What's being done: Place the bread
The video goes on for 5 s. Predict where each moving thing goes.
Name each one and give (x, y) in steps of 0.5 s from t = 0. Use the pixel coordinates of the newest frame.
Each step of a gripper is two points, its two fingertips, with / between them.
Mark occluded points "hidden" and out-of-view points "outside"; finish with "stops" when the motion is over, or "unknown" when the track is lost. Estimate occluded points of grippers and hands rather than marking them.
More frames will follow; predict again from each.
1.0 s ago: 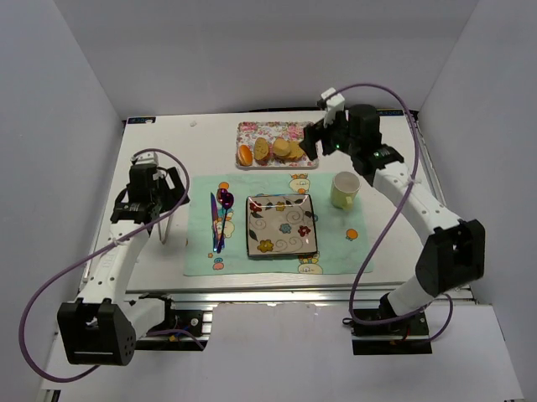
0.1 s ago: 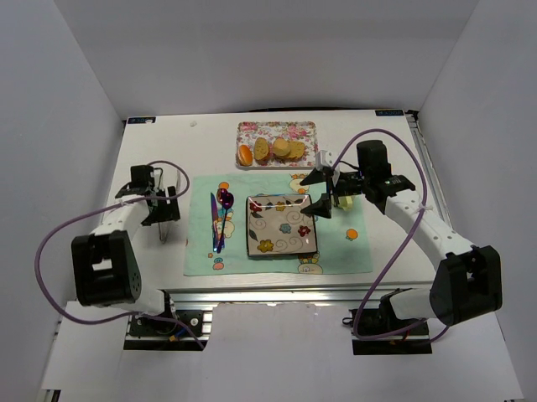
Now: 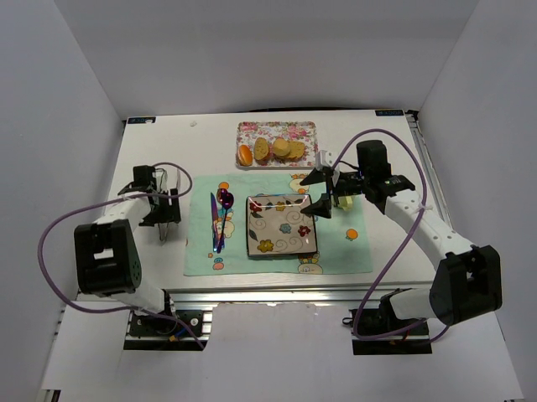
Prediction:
metal tongs: (167, 205) (166, 199) (191, 157) (220, 159) (229, 159) (228, 156) (230, 157) (230, 159) (230, 162) (229, 159) (229, 154)
robot's left gripper: (155, 224)/(177, 221) (165, 212)/(170, 212) (187, 180)/(190, 179) (222, 168)/(229, 166) (225, 169)/(233, 166) (223, 165)/(231, 162) (222, 167)/(232, 165) (222, 170)/(232, 168) (226, 171)/(230, 171) (226, 168)/(230, 168) (226, 163)/(230, 163)
robot's right gripper: (299, 210)/(300, 184) (300, 210)/(301, 183) (305, 207)/(307, 181) (306, 206)/(309, 179) stops

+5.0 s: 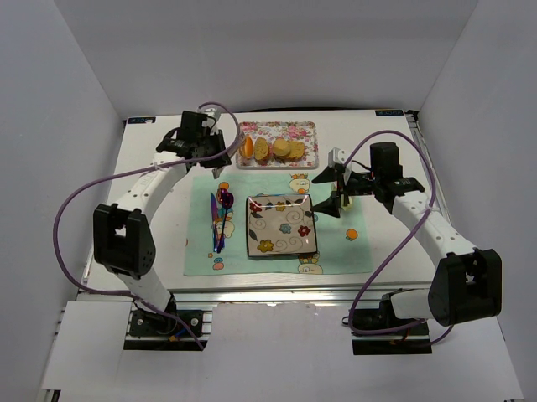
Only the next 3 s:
orange bread roll: (246, 147) (292, 184) (280, 206) (274, 206) (284, 204) stops
metal tongs: (229, 154) (260, 192) (269, 213) (265, 191) (194, 162) (161, 194) (165, 197)
robot's left gripper: (227, 163)/(231, 162) (251, 196)/(254, 197) (262, 222)/(265, 222) (258, 200)/(261, 200) (193, 172)/(197, 171) (161, 213)/(170, 212) (148, 203)/(172, 195)
robot's right gripper: (310, 208)/(312, 182) (312, 206)/(316, 180) (315, 205)/(319, 179) (315, 205)/(319, 179) (315, 205)/(319, 179) (316, 205)/(320, 180) (318, 178)/(334, 162)

